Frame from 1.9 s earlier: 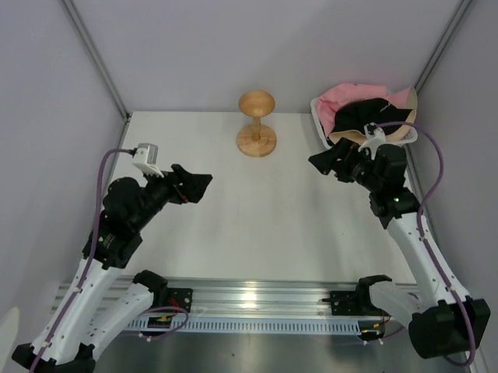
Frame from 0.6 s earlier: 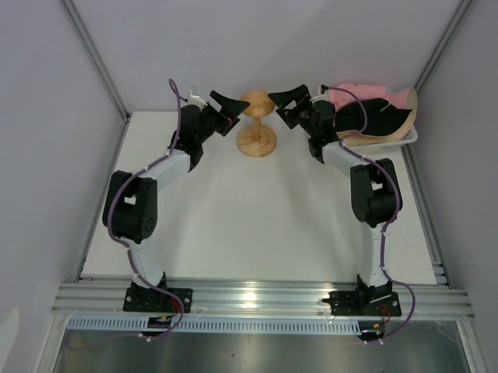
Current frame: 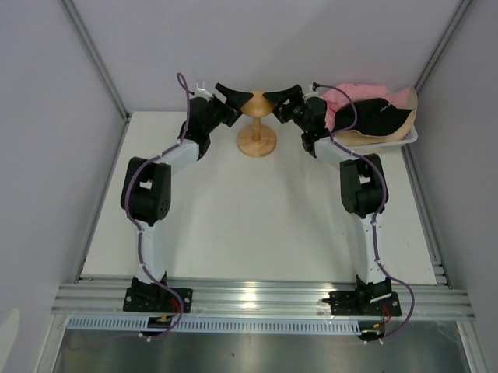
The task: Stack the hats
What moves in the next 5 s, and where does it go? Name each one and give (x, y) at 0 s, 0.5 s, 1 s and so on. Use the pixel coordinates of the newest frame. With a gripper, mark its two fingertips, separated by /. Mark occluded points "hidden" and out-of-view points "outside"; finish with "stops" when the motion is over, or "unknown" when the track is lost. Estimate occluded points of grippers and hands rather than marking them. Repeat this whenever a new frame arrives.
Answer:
wooden hat stand: (256, 124) (256, 131) (255, 139) (260, 159) (266, 190) (267, 206) stops
robot's left gripper: (244, 109)/(252, 95) (247, 107)/(249, 101) (247, 119)/(249, 115) (248, 145)/(250, 142) (253, 190)/(256, 187) (249, 202)/(254, 199) (227, 194)/(248, 191) (169, 165)/(195, 159) (173, 166)/(200, 160) (168, 161)/(194, 154) (165, 159)/(192, 152)
robot's right gripper: (264, 95)/(268, 105) (264, 97)/(266, 102) (265, 111)/(267, 116) (268, 134)/(272, 139) (274, 175)/(278, 179) (273, 183)/(278, 188) (298, 181)/(315, 193) (363, 116)/(384, 131) (369, 126)/(378, 140) (355, 123)/(362, 137) (354, 123)/(354, 123)

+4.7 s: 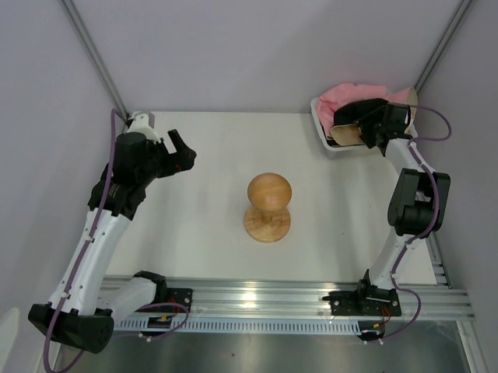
black hat with beige lining: (368, 121) (362, 116) (315, 97) (275, 120) (239, 135) (230, 141) (203, 138) (239, 170) (268, 196) (277, 210) (277, 212)
robot's left gripper: (167, 159)/(194, 153) (165, 158)/(192, 151) (181, 148)/(204, 140) (201, 129)/(220, 132) (190, 132)/(212, 140) (204, 135)/(207, 138) (194, 134)/(194, 134) (232, 172)/(232, 172) (261, 193)/(261, 193) (281, 198)/(281, 198) (289, 196)/(298, 216)
robot's right gripper: (354, 123)/(361, 135) (352, 119)/(352, 119) (320, 61)/(320, 61) (258, 86)/(258, 86) (233, 110)/(233, 110) (227, 117)/(227, 117) (232, 127)/(232, 127) (271, 157)/(271, 157) (299, 184)/(299, 184) (312, 196)/(312, 196) (324, 213)/(324, 213)

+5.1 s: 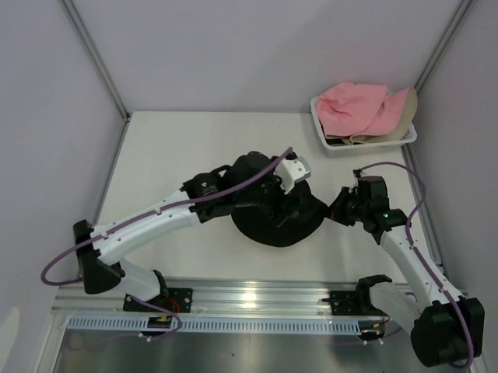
pink bucket hat: (352, 109) (352, 109) (352, 109) (352, 109) (351, 109) (344, 102) (326, 83) (308, 64) (273, 90) (256, 144) (254, 156)
robot's left gripper: (283, 187)/(297, 213) (195, 174)/(220, 171) (202, 191)/(225, 184) (180, 176)/(205, 167) (181, 176)/(207, 168) (178, 170)/(204, 164) (179, 171)/(205, 165) (183, 165)/(208, 159) (191, 134)/(213, 128) (203, 177)/(209, 163) (218, 186)/(216, 172)
robot's right gripper: (324, 213)/(324, 213) (310, 208)/(329, 217) (372, 116)/(393, 133) (364, 96)/(380, 109) (329, 104)/(345, 114) (337, 95)/(349, 102) (338, 100)/(338, 100) (323, 67)/(323, 67) (278, 71)/(278, 71) (264, 130)/(264, 130) (263, 138)/(263, 138)

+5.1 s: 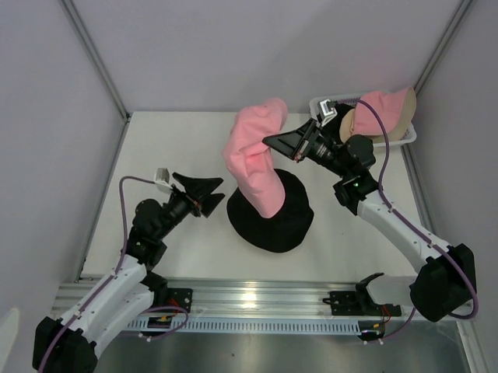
pink bucket hat: (254, 157) (256, 161) (260, 161) (262, 169) (273, 189) (271, 203) stops
robot's left gripper: (223, 193)/(221, 178) (241, 190)/(237, 177) (241, 178)/(241, 178) (219, 170)/(219, 170) (230, 192)/(230, 192) (230, 202)/(230, 202) (228, 208)/(228, 208) (228, 208)/(228, 208) (227, 208)/(227, 208) (219, 191)/(219, 191) (231, 180)/(231, 180)
robot's right gripper: (264, 139)/(264, 139) (265, 141)/(265, 141) (267, 145)/(267, 145) (288, 157)/(288, 157) (302, 186)/(302, 186) (304, 189)/(320, 198) (317, 189)/(330, 199) (309, 194)/(316, 202) (305, 199)/(312, 206) (309, 169)/(315, 178) (301, 173)/(305, 180)

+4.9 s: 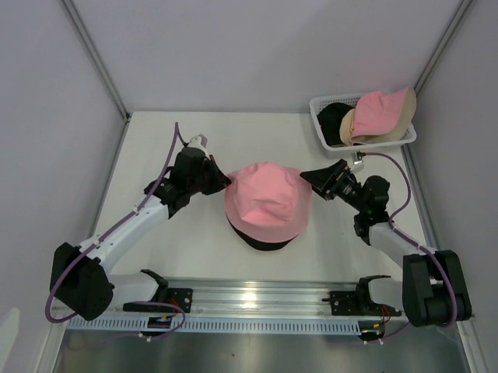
pink bucket hat: (268, 201) (268, 204) (269, 207) stops
pink hat with beige lining: (384, 116) (384, 116) (384, 116) (384, 116) (384, 116) (384, 116) (384, 116) (384, 116) (383, 116) (379, 114) (373, 105)
robot's left gripper: (229, 181)/(229, 181) (231, 180)/(231, 180) (232, 188)/(232, 188) (227, 199)/(227, 199) (206, 192)/(225, 188) (239, 220)/(244, 223) (241, 224)/(245, 226) (200, 204)/(222, 211) (186, 195)/(210, 194) (188, 190)/(211, 187) (188, 175)/(209, 170)
robot's right gripper: (302, 173)/(305, 180) (303, 185)/(303, 185) (294, 201)/(294, 201) (289, 209)/(289, 209) (302, 170)/(320, 175) (322, 152)/(346, 161) (362, 118)/(384, 134) (380, 111)/(398, 125) (383, 120)/(399, 133) (383, 125)/(383, 125) (367, 86)/(367, 86)

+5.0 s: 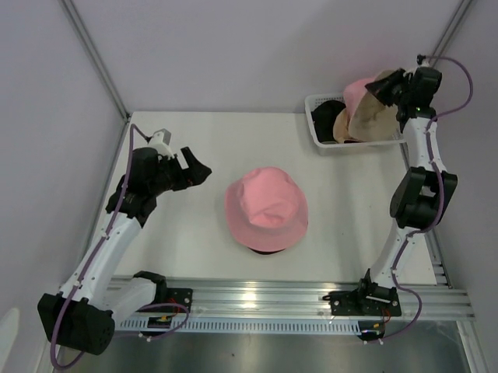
pink hat with beige lining: (373, 105) (265, 83) (263, 111) (261, 110) (253, 120) (243, 133) (253, 175) (265, 193) (270, 201) stops
robot's left gripper: (188, 175)/(209, 170) (201, 125)/(220, 129) (215, 123)/(231, 132) (232, 132)/(247, 139) (249, 130)/(249, 130) (204, 126)/(204, 126) (215, 175)/(215, 175) (240, 198)/(240, 198) (225, 180)/(244, 204) (215, 180)/(230, 177) (233, 186)/(241, 180)
robot's right gripper: (366, 86)/(366, 86) (301, 50)/(301, 50) (263, 74)/(263, 74) (257, 76)/(257, 76) (254, 82)/(254, 82) (280, 106)/(280, 106) (295, 167)/(295, 167) (313, 200)/(313, 200) (311, 215)/(311, 215) (308, 207)/(308, 207) (306, 205)/(306, 205)

